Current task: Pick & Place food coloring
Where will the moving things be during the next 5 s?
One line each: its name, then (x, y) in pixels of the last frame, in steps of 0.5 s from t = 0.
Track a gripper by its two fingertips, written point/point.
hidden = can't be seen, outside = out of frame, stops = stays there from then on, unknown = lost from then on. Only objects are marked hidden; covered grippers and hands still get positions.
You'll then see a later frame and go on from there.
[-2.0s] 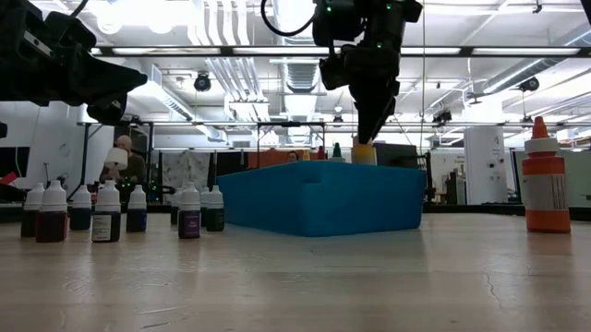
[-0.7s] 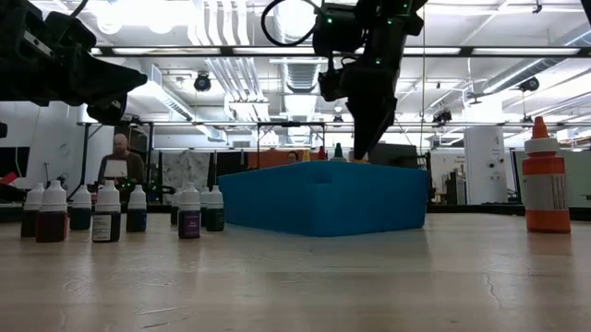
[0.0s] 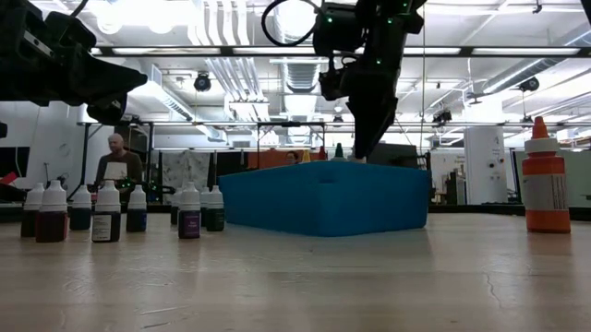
orange food coloring bottle: (545, 177) (545, 177) (545, 177) (545, 177) (545, 177) (545, 177) (545, 177) (545, 177) (547, 176) (523, 133) (462, 100)
robot's right gripper: (359, 155)/(361, 158) (375, 115)/(375, 121) (431, 95)/(419, 104) (508, 90)/(478, 105) (545, 124)/(514, 136) (562, 138)/(525, 149) (556, 141)/(521, 151) (553, 145)/(521, 154) (545, 148)/(529, 152) (530, 104)/(516, 111) (464, 59)/(454, 67)

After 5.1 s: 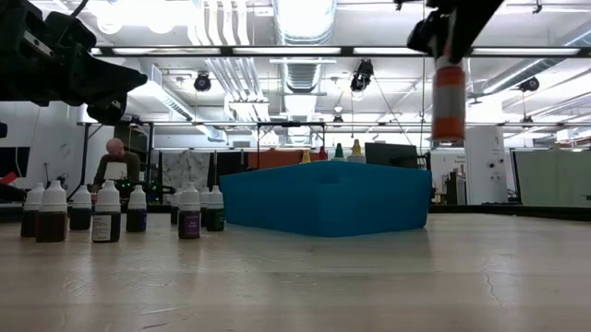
orange food coloring bottle: (449, 95) (425, 120) (401, 132) (381, 151) (383, 166) (386, 174) (387, 178) stops
robot's right gripper: (452, 64)/(443, 72) (426, 92)/(419, 98) (396, 100)/(391, 105) (383, 123)/(380, 127) (386, 139)/(383, 141) (386, 151)/(384, 153) (386, 151)/(383, 153) (391, 149)/(386, 152) (399, 125)/(394, 131) (412, 112)/(406, 119) (420, 117)/(419, 118)

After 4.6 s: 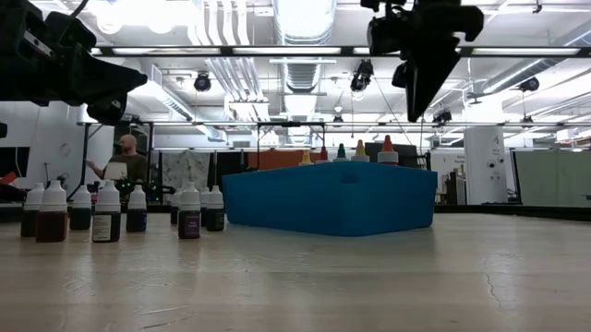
robot's right gripper: (417, 114)/(412, 119) (415, 115)/(415, 115) (407, 106)/(407, 106) (420, 82)/(420, 82) (446, 78)/(446, 78) (461, 72)/(461, 72) (470, 78)/(470, 78) (476, 90)/(476, 90) (474, 87)/(474, 87) (471, 79)/(471, 79) (470, 79)/(470, 79)

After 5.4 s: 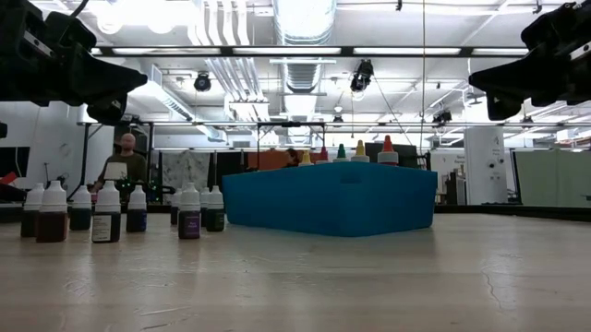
robot's left gripper: (145, 84)/(145, 84) (145, 84)/(145, 84) (145, 84)/(145, 84) (145, 84)/(145, 84) (146, 74)/(146, 74) outside outside outside outside outside outside

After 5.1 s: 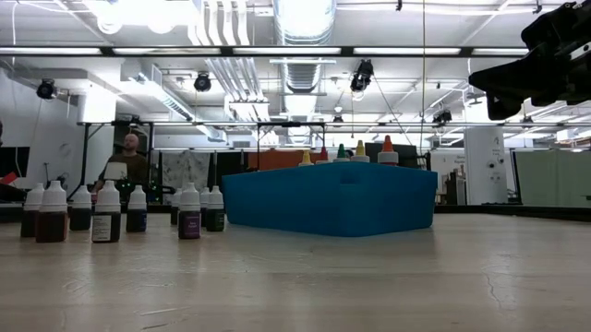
robot's left gripper: outside outside outside outside outside outside (215, 11)/(211, 3) (215, 44)/(211, 43) (217, 86)/(214, 86) (207, 124)/(202, 122) (196, 146)/(189, 144)

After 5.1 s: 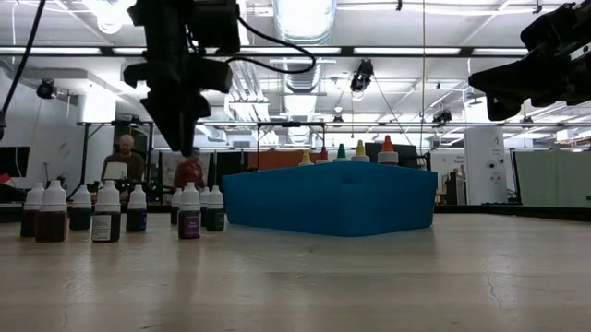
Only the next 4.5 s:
small dark dropper bottle: (178, 207) (178, 207) (178, 207) (178, 207) (178, 207) (175, 206) (175, 193) (194, 170) (228, 156) (262, 142)
robot's left gripper: (195, 150)/(188, 148) (195, 169)/(188, 168) (196, 188)/(188, 188) (197, 198)/(189, 199) (196, 198)/(190, 199) (194, 198)/(191, 198) (193, 187)/(191, 187) (202, 153)/(200, 152) (236, 122)/(235, 121) (272, 129)/(272, 128)

